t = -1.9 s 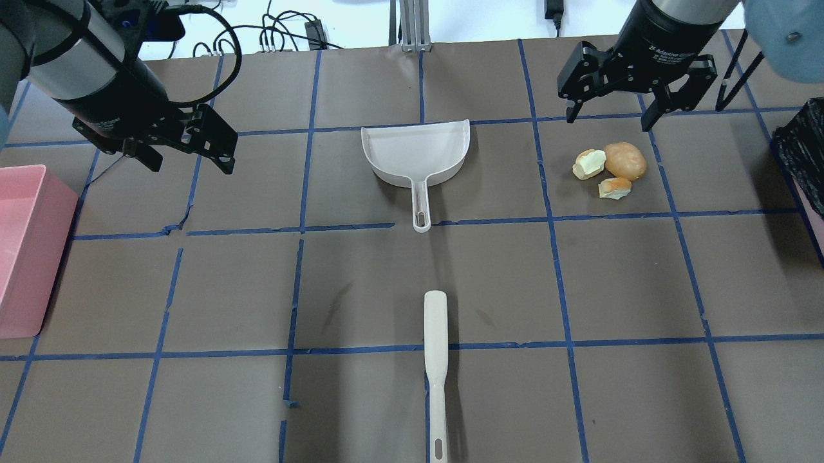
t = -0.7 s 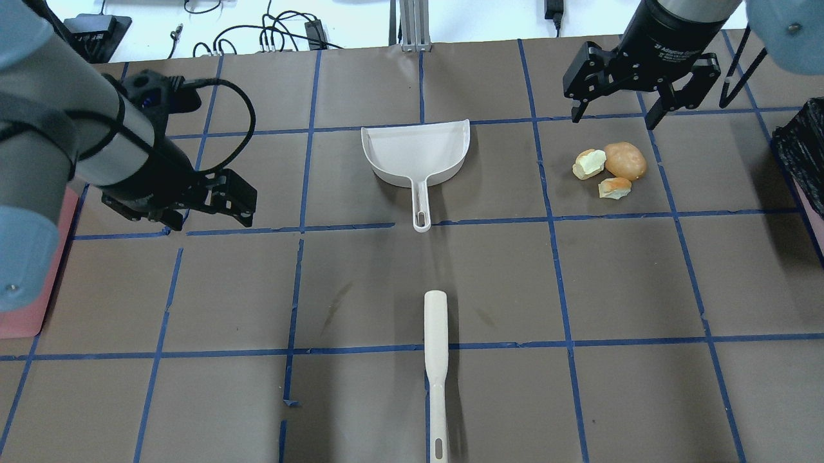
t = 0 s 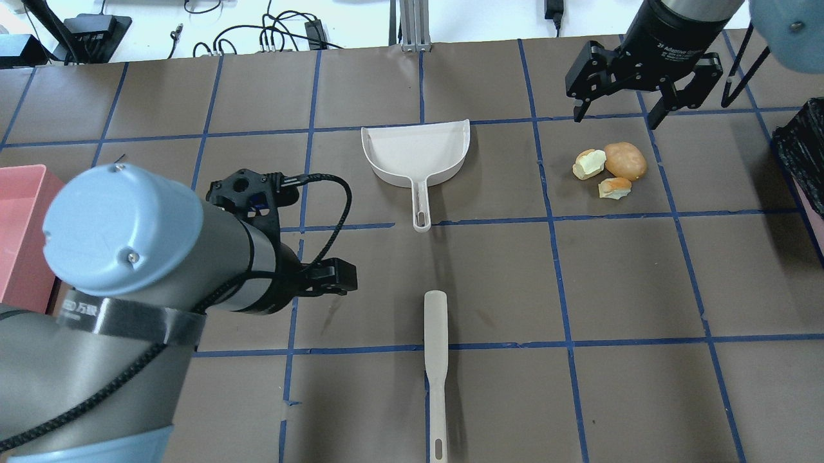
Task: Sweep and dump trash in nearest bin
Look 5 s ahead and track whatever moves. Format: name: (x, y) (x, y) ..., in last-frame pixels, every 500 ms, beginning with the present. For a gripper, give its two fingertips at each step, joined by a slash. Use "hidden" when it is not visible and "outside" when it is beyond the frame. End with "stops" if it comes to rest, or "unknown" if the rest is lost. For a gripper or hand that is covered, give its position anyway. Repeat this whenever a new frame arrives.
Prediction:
white hand brush: (436, 373) (436, 373) (436, 373) (436, 373) (436, 373) (436, 373) (436, 373) (436, 373) (441, 373) (433, 360) (418, 341)
robot's left gripper: (275, 295)/(340, 287) (349, 332)/(411, 323) (396, 369)/(455, 359) (415, 401)/(473, 394) (414, 417)/(472, 417) (412, 414)/(470, 418) (411, 417)/(468, 421) (411, 423)/(465, 427) (428, 420)/(454, 422) (435, 415)/(452, 417) (426, 407)/(444, 409)
robot's right gripper: (578, 118)/(645, 125) (575, 119)/(642, 126) (574, 120)/(641, 128) (572, 121)/(640, 129) (562, 112)/(626, 119) (546, 95)/(601, 99) (524, 100)/(576, 103) (493, 110)/(542, 113) (486, 116)/(534, 118) (466, 128)/(514, 129) (438, 141)/(486, 140)

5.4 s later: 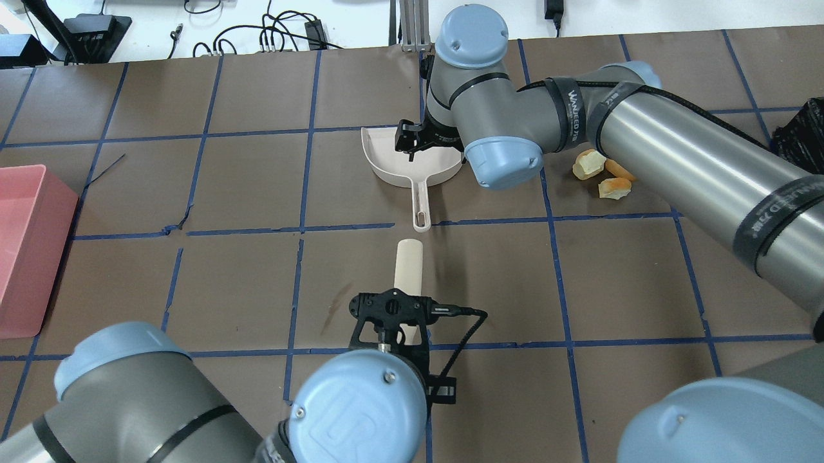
white hand brush: (406, 324) (318, 265) (233, 212) (227, 204) (221, 197) (236, 192) (250, 188) (278, 176) (352, 152) (439, 153) (505, 164)
white dustpan: (416, 162) (416, 162) (416, 162) (416, 162) (416, 162) (419, 158) (439, 140) (499, 116) (596, 116) (679, 129) (718, 143)
robot's left gripper: (392, 381)/(411, 382) (304, 305)/(322, 306) (214, 253)/(231, 253) (189, 233)/(205, 232) (198, 233)/(213, 233) (222, 228)/(237, 227) (229, 227)/(243, 226) (251, 218)/(265, 218) (347, 177)/(361, 177) (441, 174)/(455, 173) (501, 203)/(516, 202)
robot's right gripper: (414, 157)/(461, 159) (395, 178)/(441, 181) (397, 195)/(441, 195) (397, 203)/(438, 203) (404, 214)/(444, 214) (415, 214)/(432, 214) (425, 192)/(442, 192) (523, 158)/(541, 154) (660, 151)/(676, 143) (794, 161)/(804, 149) outside

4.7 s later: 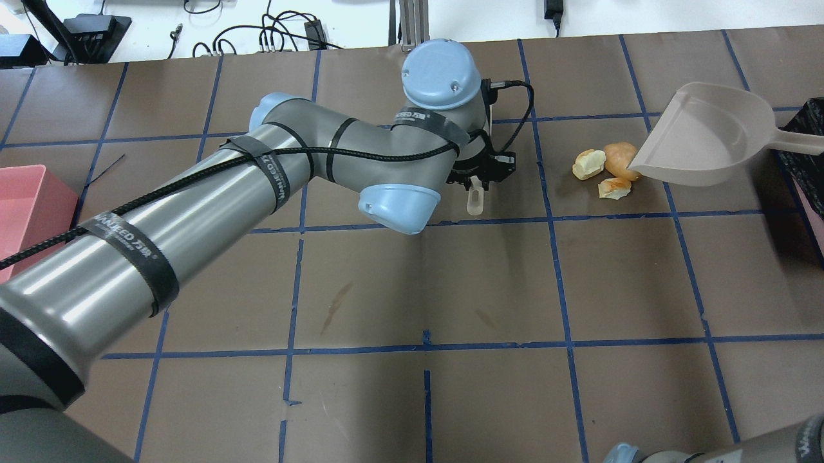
white hand brush: (478, 153) (528, 173) (564, 189) (573, 194) (596, 192) (627, 182) (658, 164) (641, 164) (593, 170) (595, 178) (622, 188)
white dustpan: (716, 135) (720, 150) (715, 162) (689, 168) (676, 168) (671, 168) (667, 168) (666, 169) stops
round brown bun: (624, 161) (625, 162) (626, 163) hidden (640, 148) (642, 145) (646, 141) (651, 140) stops
robot's left gripper: (471, 186)/(485, 185) (522, 212)/(536, 212) (561, 221)/(575, 222) (566, 229)/(581, 230) (587, 226)/(602, 227) (625, 214)/(640, 215) (658, 197)/(674, 197) (639, 203)/(656, 205) (570, 201)/(586, 203) (573, 217)/(588, 219) (608, 237)/(624, 237)
robot's right gripper: outside outside outside/(818, 126) (777, 143)/(769, 130) (763, 143)/(755, 130) (759, 144)/(751, 131) (756, 145)/(748, 132) (753, 145)/(746, 133) (749, 146)/(742, 133) stops

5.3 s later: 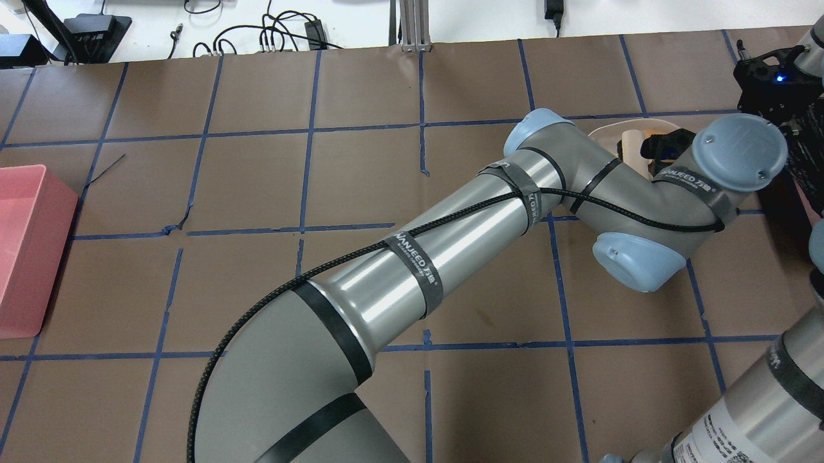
white hand brush: (637, 193) (659, 180) (609, 157) (480, 157) (384, 194) (386, 261) (400, 306) (416, 329) (422, 339) (424, 345) (426, 350)
white dustpan: (658, 170) (655, 169) (651, 160) (710, 128) (791, 99) hidden hidden hidden hidden hidden hidden
round brown bun: (654, 145) (650, 141) hidden hidden (804, 106) hidden hidden hidden hidden hidden hidden
small crusty bread piece: hidden hidden (648, 194) (699, 165) (783, 139) hidden hidden hidden hidden hidden hidden
robot's left gripper: (636, 230)/(652, 230) (669, 222)/(686, 223) (590, 184)/(606, 186) (448, 169)/(464, 170) (367, 248)/(384, 248) (367, 317)/(384, 315) (402, 344)/(419, 343) (414, 371)/(430, 370) (406, 392)/(422, 391) (414, 392)/(430, 391) (418, 394)/(434, 393)
robot's right gripper: (744, 148)/(737, 135) (734, 147)/(728, 134) (732, 145)/(726, 132) (781, 144)/(777, 129) outside outside outside outside outside outside outside

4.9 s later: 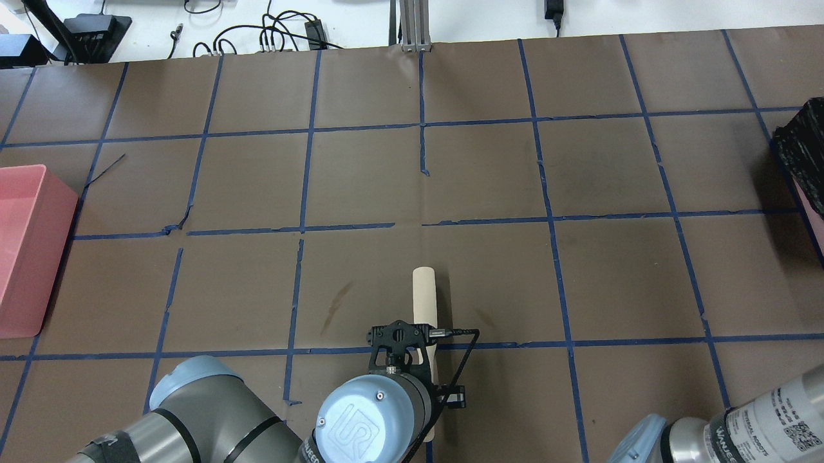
white hand brush: (426, 350) (424, 352) (422, 353) (420, 355) (426, 362) (430, 367) (429, 370) (428, 372) (427, 373) (437, 374) (439, 374)
white dustpan: hidden hidden hidden hidden hidden hidden hidden (706, 116) (653, 108) (581, 107) (525, 114)
robot's left gripper: (419, 393)/(434, 392) (416, 395)/(431, 394) (410, 391)/(425, 391) (411, 395)/(426, 395) (412, 402)/(428, 402) (417, 414)/(433, 415) (414, 421)/(430, 421) (415, 420)/(431, 421) (414, 419)/(432, 420) (397, 415)/(452, 417) (379, 366)/(440, 379)
robot's right gripper: outside outside outside outside outside outside outside outside (724, 149)/(740, 142) (620, 148)/(639, 145) (548, 151)/(567, 149)

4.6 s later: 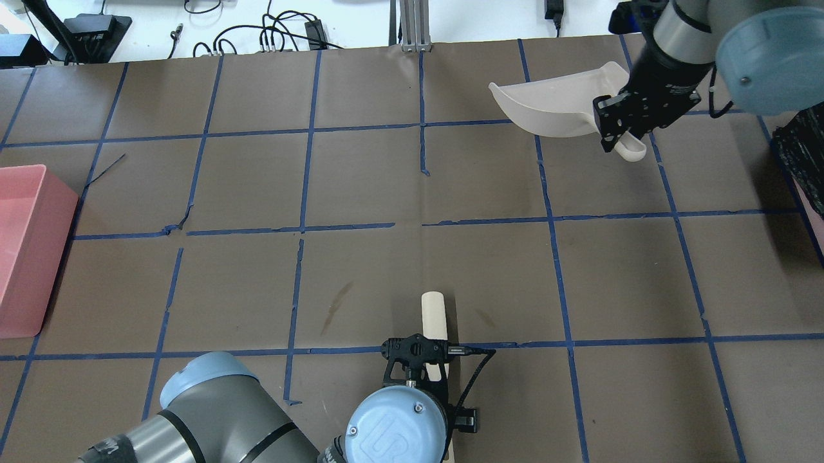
white dustpan: (568, 107) (516, 115) (467, 127) (431, 146) (425, 159) stops
robot's left gripper: (396, 412)/(455, 414) (367, 350)/(428, 367) (262, 261)/(324, 276) (124, 191)/(192, 201) (81, 175)/(152, 180) (101, 171)/(169, 174) (116, 171)/(183, 174) (121, 171)/(188, 174) (132, 171)/(198, 172) stops
robot's right gripper: (606, 148)/(625, 145) (535, 153)/(554, 151) (478, 169)/(496, 168) (428, 192)/(446, 192) (423, 204)/(440, 204) (422, 207)/(443, 206) (410, 203)/(458, 201) (451, 166)/(503, 165) (542, 140)/(608, 138) (560, 146)/(632, 144) (562, 145)/(635, 143)

